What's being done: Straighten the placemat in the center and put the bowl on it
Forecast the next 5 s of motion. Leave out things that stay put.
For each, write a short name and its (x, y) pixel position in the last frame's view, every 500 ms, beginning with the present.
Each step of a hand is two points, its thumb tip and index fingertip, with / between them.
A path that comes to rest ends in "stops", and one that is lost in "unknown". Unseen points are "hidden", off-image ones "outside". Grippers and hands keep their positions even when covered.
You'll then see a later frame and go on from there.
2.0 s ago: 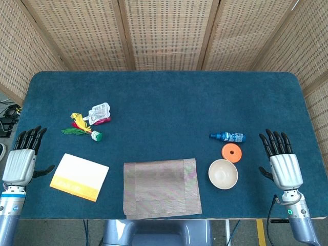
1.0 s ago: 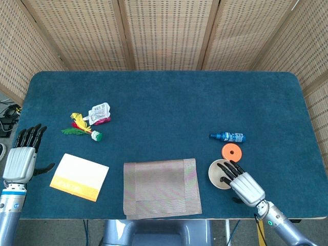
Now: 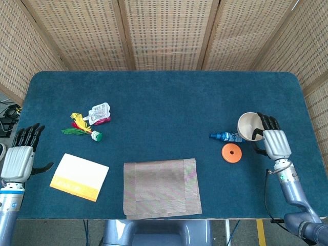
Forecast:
beige bowl: (252, 127) (265, 128) (264, 136) stops
left robot hand: (53, 163)/(44, 126) (53, 163)/(45, 126) (59, 165)/(54, 128) (105, 186)/(119, 149) (115, 211)/(130, 200) (120, 215)/(133, 208) (122, 214)/(132, 208) (125, 213)/(132, 210) (126, 212)/(131, 211) (129, 208)/(132, 206) (133, 197)/(135, 194)
right robot hand: (253, 143)/(253, 138) (265, 142)/(266, 137) (260, 150)/(266, 115) (259, 168)/(263, 133) (260, 171)/(264, 137) (260, 170)/(265, 136) stops

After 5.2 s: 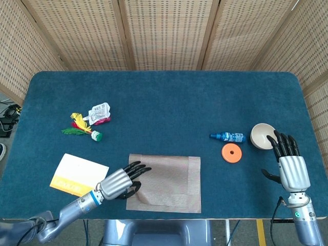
brown woven placemat: (164, 183) (160, 175) (163, 158) (162, 156) (162, 157) (162, 157) (162, 157) (161, 157) (160, 152) (158, 149) (159, 150)
left robot hand: (134, 192)/(137, 189) (133, 135)/(135, 131) (131, 113)/(132, 109) (114, 116)/(111, 95) (84, 135)/(75, 96) (61, 156)/(51, 117) (60, 161)/(51, 123) (61, 161)/(53, 123) stops
right robot hand: (262, 170)/(267, 136) (261, 169)/(266, 136) (261, 170)/(265, 137) (256, 176)/(253, 145) (241, 190)/(227, 163) (217, 200)/(199, 183) (199, 199)/(183, 189) (191, 199)/(175, 190) (186, 194)/(172, 185) (185, 189)/(173, 181) (188, 186)/(181, 181)

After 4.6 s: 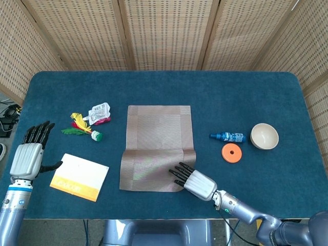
brown woven placemat: (158, 149) (159, 150) (161, 152) (168, 158) (185, 172) (193, 163) (198, 156) stops
left robot hand: (63, 162)/(54, 124) (63, 162)/(55, 124) (64, 163)/(57, 124) (65, 164)/(59, 125) (67, 166)/(61, 127) (67, 166)/(62, 127) (69, 165)/(66, 128) (78, 163)/(81, 129) (105, 161)/(120, 140) (137, 167)/(154, 156) (146, 168)/(160, 161)
right robot hand: (186, 189)/(175, 181) (189, 185)/(183, 180) (193, 189)/(187, 184) (205, 196)/(198, 190) (232, 198)/(226, 192) (238, 156)/(231, 150) (237, 136)/(229, 124) (254, 149)/(245, 120) (256, 171)/(255, 136) stops

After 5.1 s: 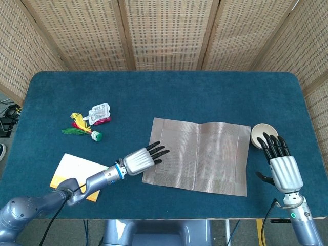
brown woven placemat: (197, 157) (199, 156) (204, 155) (204, 155) (204, 155) (205, 155) (205, 155) (196, 157) (181, 161) (173, 166) (170, 167)
left robot hand: (148, 168)/(161, 161) (150, 171)/(163, 164) (153, 172)/(165, 165) (154, 171)/(164, 166) (156, 171)/(164, 167) (159, 172)/(164, 169) (158, 169)/(163, 165) (146, 167)/(152, 163) (131, 173)/(137, 169) (126, 189)/(132, 185) (124, 192)/(130, 187)

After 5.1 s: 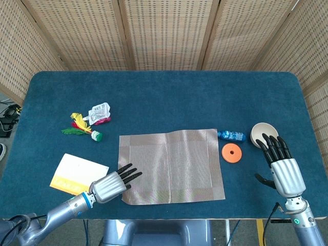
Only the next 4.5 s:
beige bowl: (264, 136) (264, 136) (264, 136) (264, 136) (265, 134) (259, 129) (219, 141) (175, 163) (166, 165) (166, 165)
left robot hand: (124, 192)/(130, 187) (107, 192)/(128, 170) (85, 165)/(87, 129) (69, 160)/(65, 123) stops
right robot hand: (255, 174)/(256, 139) (256, 173)/(257, 139) (261, 168)/(261, 134) (265, 160)/(267, 133) (263, 155)/(265, 140) (256, 145)/(258, 141) (223, 156)/(221, 151) (186, 175)/(177, 166) (180, 175)/(167, 164) (193, 173)/(167, 150)

